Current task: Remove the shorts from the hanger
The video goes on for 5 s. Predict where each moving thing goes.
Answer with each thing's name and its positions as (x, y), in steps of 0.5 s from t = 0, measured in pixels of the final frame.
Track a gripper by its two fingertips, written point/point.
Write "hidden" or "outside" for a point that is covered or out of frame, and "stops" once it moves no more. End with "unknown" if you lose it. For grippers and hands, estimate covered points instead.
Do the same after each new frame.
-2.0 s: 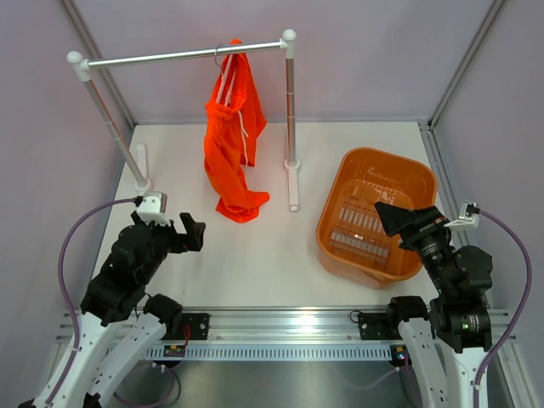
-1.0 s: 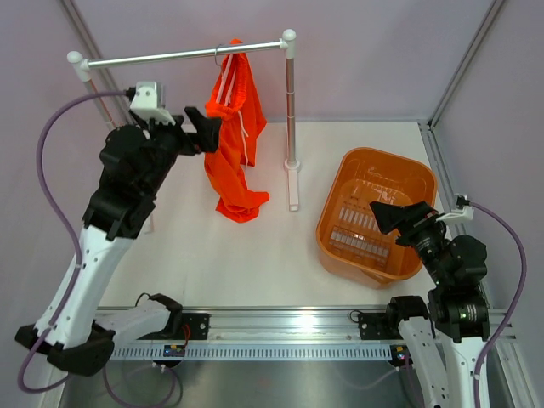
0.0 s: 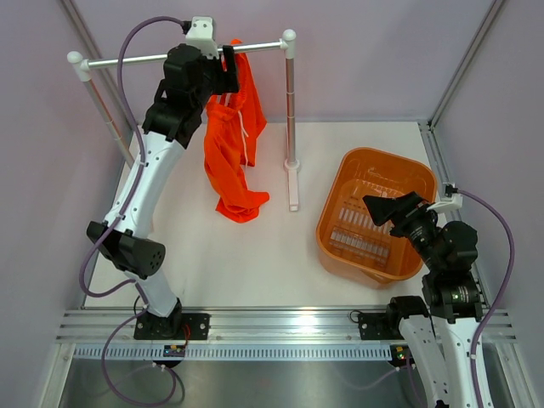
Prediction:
orange shorts: (234, 140) (234, 140) (233, 138) (233, 139) (232, 142) (228, 176) (239, 225) (236, 234) (229, 240) (226, 241) (223, 239)
pink hanger: (227, 87) (227, 87) (228, 87) (226, 88) (223, 93) (224, 143) (237, 200) (236, 210) (226, 217) (220, 220) (217, 217)
robot's left gripper: (210, 68)/(236, 69) (213, 74)/(236, 76) (226, 82)/(229, 83) (226, 84)/(226, 84) (223, 87)/(223, 87) (226, 137)/(226, 137) (240, 198)/(241, 198) (239, 204)/(239, 204) (232, 211)/(233, 211) (225, 216)/(225, 216) (217, 221)/(218, 221)
robot's right gripper: (366, 196)/(384, 203) (366, 197)/(384, 205) (367, 197)/(385, 205) (367, 197)/(386, 205) (367, 197)/(386, 205) (357, 198)/(376, 202) (309, 217)/(328, 214) (272, 207)/(296, 204) (259, 193)/(283, 191) (265, 183)/(266, 183) (284, 170)/(284, 170)

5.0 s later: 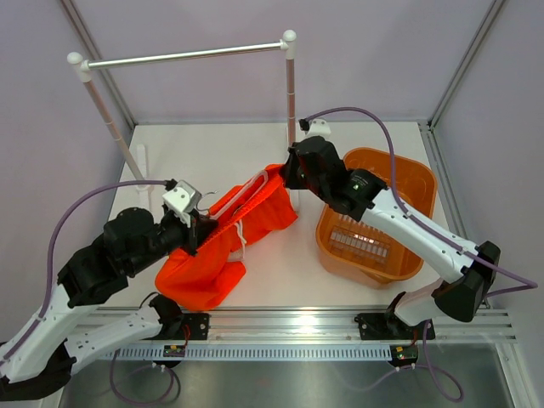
orange shorts: (223, 239) (221, 245) (228, 241) (228, 243) (227, 241) (226, 250) (233, 275) (251, 250) (401, 179) (495, 201) (400, 184)
pink hanger: (217, 217) (213, 210) (225, 170) (214, 146) (187, 134) (160, 128) (153, 113) (163, 128) (191, 164) (196, 172) (196, 174)
robot's left gripper: (216, 221)/(217, 222) (211, 208)/(211, 208) (226, 163)/(227, 163) (212, 143)/(213, 143) (185, 130)/(185, 130) (158, 132)/(158, 131) (154, 121)/(155, 121) (162, 127)/(163, 126) (192, 161)/(193, 161) (197, 167)/(198, 167) (197, 169)/(198, 170)
robot's right gripper: (284, 170)/(284, 170) (265, 191)/(265, 191) (241, 220)/(241, 220) (240, 241)/(240, 241) (247, 237)/(247, 237) (258, 226)/(258, 226) (245, 257)/(245, 257) (275, 208)/(275, 208) (488, 77)/(488, 77) outside (433, 98)/(433, 98)

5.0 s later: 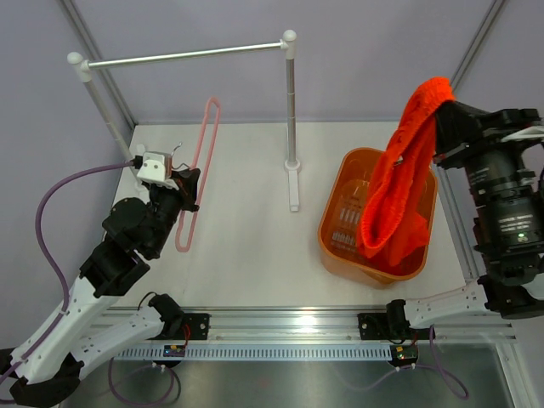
orange shorts: (400, 183) (394, 198) (383, 216) (371, 227) (368, 231) stops
pink hanger: (196, 173) (197, 175) (199, 176) (197, 182) (204, 171) (213, 132) (227, 106) (225, 93) (215, 82) (217, 85) (214, 87)
robot's left gripper: (197, 169)/(198, 169) (199, 170)/(199, 170) (200, 171)/(201, 171) (197, 177)/(198, 177) (208, 162)/(209, 163) (218, 116)/(218, 117) (230, 92)/(230, 92) (228, 82)/(228, 82) (214, 72)/(215, 72) (217, 78)/(220, 78) (214, 85)/(221, 84)
robot's right gripper: (439, 96)/(439, 96) (460, 120)/(460, 120) (400, 142)/(400, 142) (375, 177)/(387, 179) (363, 185)/(392, 191) (349, 189)/(376, 192) (337, 192)/(363, 193) (331, 194)/(356, 194) (324, 198)/(349, 197) stops

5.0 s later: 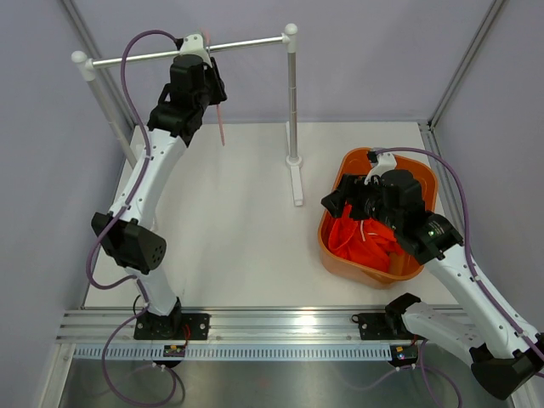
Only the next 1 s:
robot's left gripper: (213, 85)/(221, 84) (196, 93)/(214, 90) (184, 102)/(205, 99)

